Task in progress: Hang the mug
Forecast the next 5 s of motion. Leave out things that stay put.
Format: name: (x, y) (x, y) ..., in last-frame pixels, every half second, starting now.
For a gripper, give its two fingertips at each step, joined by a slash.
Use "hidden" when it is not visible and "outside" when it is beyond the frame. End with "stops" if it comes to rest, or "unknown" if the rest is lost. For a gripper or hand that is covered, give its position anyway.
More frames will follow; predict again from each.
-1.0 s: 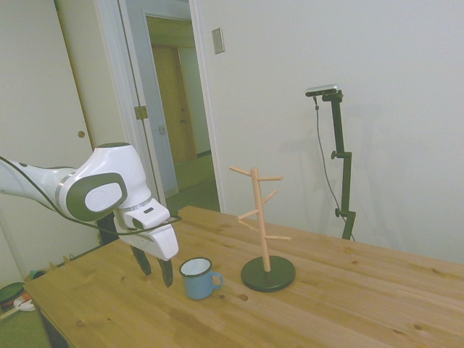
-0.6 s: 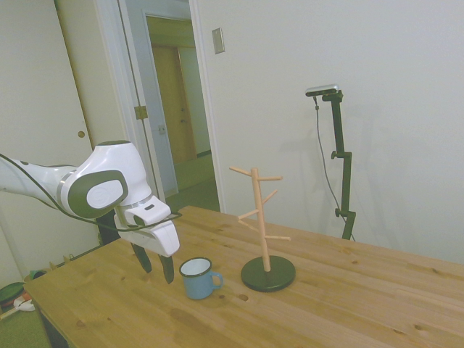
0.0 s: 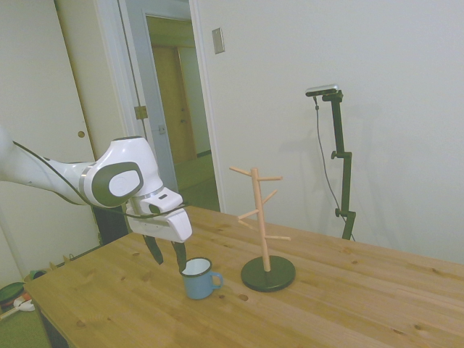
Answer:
blue mug: (199, 278) (199, 278) (199, 278) (198, 278) (196, 277) (193, 276) (190, 277) (192, 267) (198, 250) (206, 232) (217, 219)
gripper: (182, 267)/(162, 261) (184, 260)/(164, 255) (187, 262)/(168, 258) (189, 267)/(170, 262) (185, 269)/(168, 264) (183, 272)/(173, 269) (179, 273)/(178, 273) (182, 275)/(182, 275) (187, 249)/(187, 249) (196, 228)/(196, 228) (206, 217)/(206, 217)

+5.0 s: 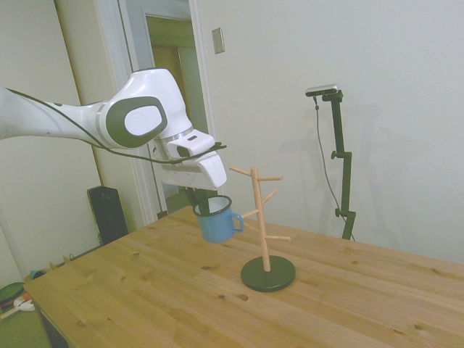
blue mug: (217, 219) (221, 214) (223, 214) (223, 213) (224, 212) (226, 211) (234, 217) (255, 231) (252, 237) (264, 239) (260, 239)
gripper: (206, 217)/(206, 217) (210, 211)/(210, 211) (213, 211)/(213, 211) (212, 210)/(212, 210) (210, 211)/(210, 211) (212, 208)/(212, 208) (219, 208)/(219, 208) (222, 208)/(222, 208) (227, 209)/(222, 208) (217, 211)/(203, 208) unknown

